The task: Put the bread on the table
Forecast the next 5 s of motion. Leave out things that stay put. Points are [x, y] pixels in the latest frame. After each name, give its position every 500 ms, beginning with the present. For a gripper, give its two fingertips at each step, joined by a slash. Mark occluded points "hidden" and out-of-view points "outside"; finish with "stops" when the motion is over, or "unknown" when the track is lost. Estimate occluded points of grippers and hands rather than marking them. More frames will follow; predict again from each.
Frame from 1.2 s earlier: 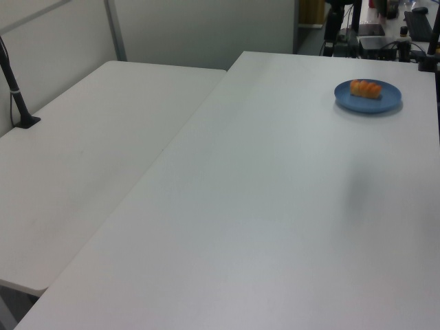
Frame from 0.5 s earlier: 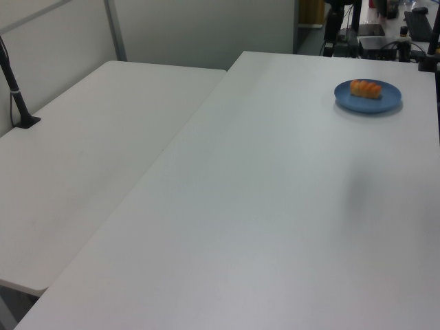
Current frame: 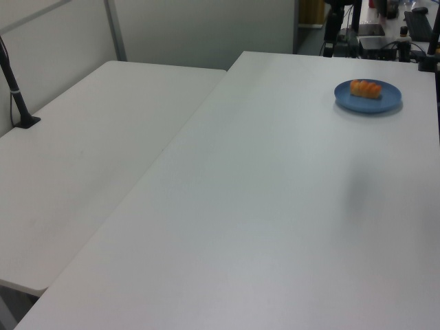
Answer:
gripper: [332, 45]/[327, 56] [337, 47]/[338, 58] [351, 26]/[347, 37] [373, 21]/[369, 31] [384, 36]/[377, 46] [377, 59]/[369, 70] [372, 75]/[364, 86] [366, 83]/[360, 94] [364, 90]/[362, 95] [363, 91]/[362, 93] [359, 84]/[358, 87]

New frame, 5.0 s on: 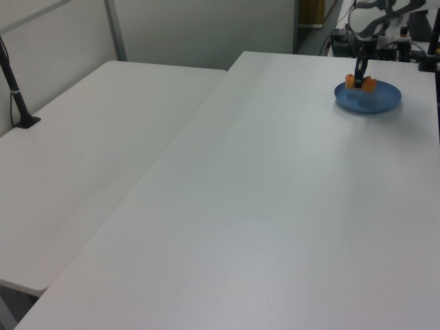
golden bread roll: [361, 83] [352, 71] [330, 74] [296, 111] [255, 174] [233, 217] [228, 225] stops
gripper: [359, 85]/[358, 87] [352, 70]/[352, 72] [327, 74]/[328, 76] [301, 107]/[301, 110] [250, 179]/[249, 184] [231, 220]/[229, 226] [227, 222]/[224, 232] [227, 218]/[222, 237] [223, 199]/[217, 223] [271, 108]/[260, 126] [335, 48]/[320, 59]

